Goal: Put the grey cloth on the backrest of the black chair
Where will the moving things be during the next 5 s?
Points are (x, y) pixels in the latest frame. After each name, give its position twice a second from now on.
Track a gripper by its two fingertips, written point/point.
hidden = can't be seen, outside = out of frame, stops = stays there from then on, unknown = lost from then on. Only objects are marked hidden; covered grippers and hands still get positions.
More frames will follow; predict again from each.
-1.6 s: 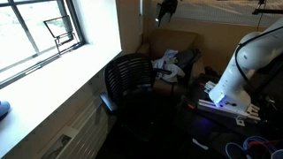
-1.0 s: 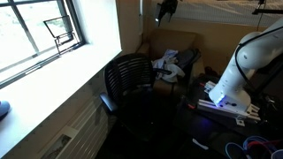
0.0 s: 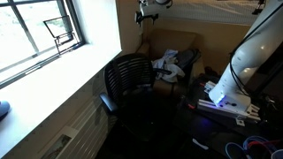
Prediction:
gripper: (152, 24)/(140, 26) (152, 23)/(141, 25) (179, 30)/(168, 33) (184, 37)/(174, 41) (191, 49)/(182, 54) (187, 50)/(179, 55) (186, 56)/(179, 61) (184, 58)/(178, 62) (180, 63)/(177, 68) (178, 64)/(174, 69) (175, 67)/(169, 71)

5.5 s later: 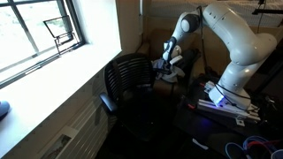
grey cloth: (172, 73) (171, 73) (165, 67) (162, 58) (158, 50) (152, 40) (144, 32) (149, 44) (131, 52) (120, 39) (127, 25)
gripper: (173, 68)/(170, 71) (172, 70)/(172, 70) (167, 57)/(167, 57) (163, 45)/(163, 45) (162, 42)/(162, 42) (152, 18)/(152, 18) (149, 11)/(149, 11) (142, 28)/(142, 28) (132, 37)/(132, 37) (118, 15)/(118, 15) outside

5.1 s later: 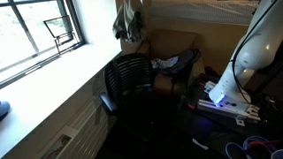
grey cloth: (129, 23) (143, 36) (141, 40) (143, 30) (138, 34) (134, 39) (133, 41) (139, 46) (141, 48) (141, 51) (140, 56)
gripper: outside (139, 16)/(139, 16) (139, 22)/(139, 22) outside outside (130, 12)/(130, 12) (129, 16)/(129, 16) (139, 26)/(139, 26) (140, 26)/(139, 26) (136, 24)/(136, 24) (141, 38)/(141, 38)

